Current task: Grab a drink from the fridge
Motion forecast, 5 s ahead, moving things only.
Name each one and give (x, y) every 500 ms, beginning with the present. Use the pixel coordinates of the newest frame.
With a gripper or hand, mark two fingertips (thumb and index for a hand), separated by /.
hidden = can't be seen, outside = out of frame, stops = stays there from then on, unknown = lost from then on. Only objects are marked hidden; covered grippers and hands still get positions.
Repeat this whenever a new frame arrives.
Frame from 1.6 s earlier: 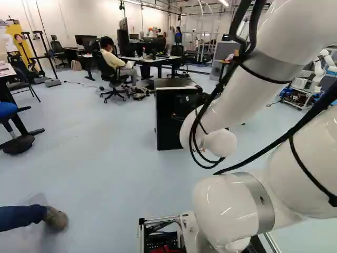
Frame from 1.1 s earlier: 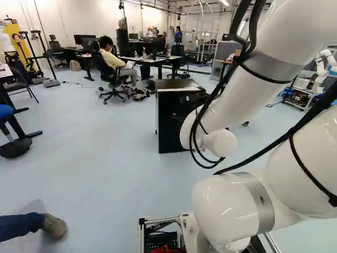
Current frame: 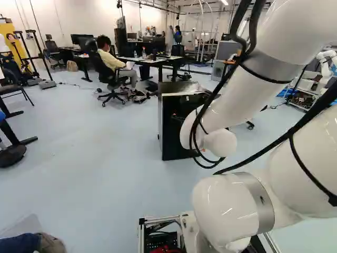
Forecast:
black mini fridge door: (184, 126) (187, 129) (190, 131) (192, 134) (195, 136) stops
robot's right gripper: (174, 115)/(197, 114) (174, 115)/(197, 114) (174, 115)/(197, 114) (174, 115)/(197, 114) (174, 115)/(197, 114) (174, 115)/(197, 114) (173, 115)/(196, 114) (170, 115)/(193, 114) (166, 113)/(189, 113) (163, 109)/(185, 110) (161, 108)/(183, 111)

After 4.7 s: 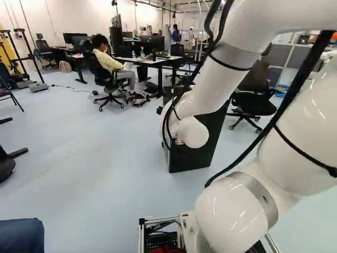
human hand: outside outside outside outside outside outside outside outside outside (1, 236)/(9, 247) (1, 219)/(10, 227)
robot's right gripper: (162, 108)/(184, 110) (160, 108)/(182, 111) (159, 109)/(181, 113) (158, 110)/(179, 115) (158, 111)/(178, 116) (159, 111)/(177, 117) (161, 111)/(178, 119) (162, 108)/(177, 117) (163, 107)/(178, 116) (166, 107)/(181, 116) (169, 107)/(184, 116)

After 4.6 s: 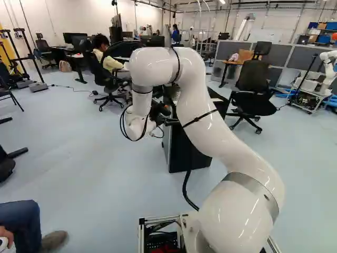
black mini fridge door: (195, 137) (195, 137) (195, 137) (195, 137) (195, 137) (195, 137) (195, 137) (196, 140) (196, 140) (198, 142) (199, 145)
human hand: (1, 236)/(9, 247) (1, 215)/(11, 222) (1, 214)/(10, 222) stops
robot's right gripper: (167, 107)/(182, 116) (169, 107)/(184, 116) (169, 108)/(184, 115) (169, 108)/(184, 115) (170, 108)/(185, 115) (172, 108)/(187, 115) (174, 109)/(189, 116) (176, 111)/(192, 117) (178, 112)/(194, 119) (181, 114)/(197, 120) (185, 117)/(202, 123)

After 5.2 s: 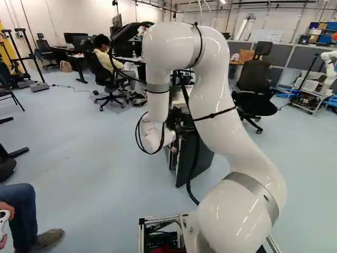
black mini fridge door: (200, 146) (204, 151) (210, 155) (216, 158) (219, 159) (219, 159) (223, 159) (230, 160) (236, 159) (239, 158) (243, 157)
robot's right gripper: (187, 119)/(205, 125) (194, 125)/(214, 131) (204, 133)/(226, 138) (211, 138)/(235, 143) (216, 136)/(241, 142) (221, 136)/(245, 144) (227, 134)/(249, 145) (238, 132)/(256, 146) (249, 133)/(262, 149) (259, 132)/(268, 150) (269, 131)/(274, 149)

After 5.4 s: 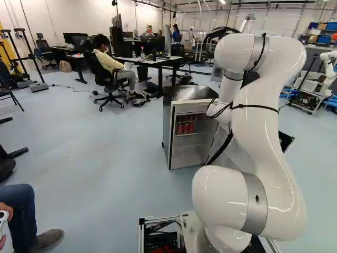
human hand: (1, 212)/(9, 221) (1, 212)/(9, 221) (1, 212)/(9, 221) (1, 212)/(9, 221) (1, 214)/(9, 222) (1, 223)/(8, 234) (0, 241)/(5, 248) outside outside outside outside
robot's right gripper: (276, 130)/(278, 148) (275, 131)/(281, 149) (269, 126)/(284, 143) (257, 122)/(279, 135) (241, 119)/(266, 129) (227, 116)/(252, 122) (215, 112)/(239, 115) (206, 110)/(228, 112) (196, 115)/(216, 114) (192, 122)/(210, 120) (190, 128)/(207, 126)

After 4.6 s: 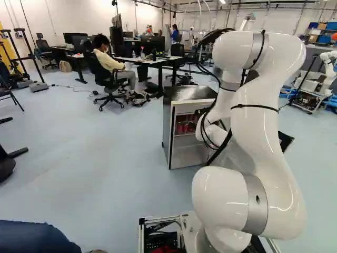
robot's right gripper: (192, 123)/(210, 121) (190, 129)/(207, 127) (187, 132)/(203, 130) (186, 135)/(202, 133) (186, 137)/(201, 135) (185, 136)/(200, 134) (184, 134)/(199, 132) (185, 133)/(199, 131) stops

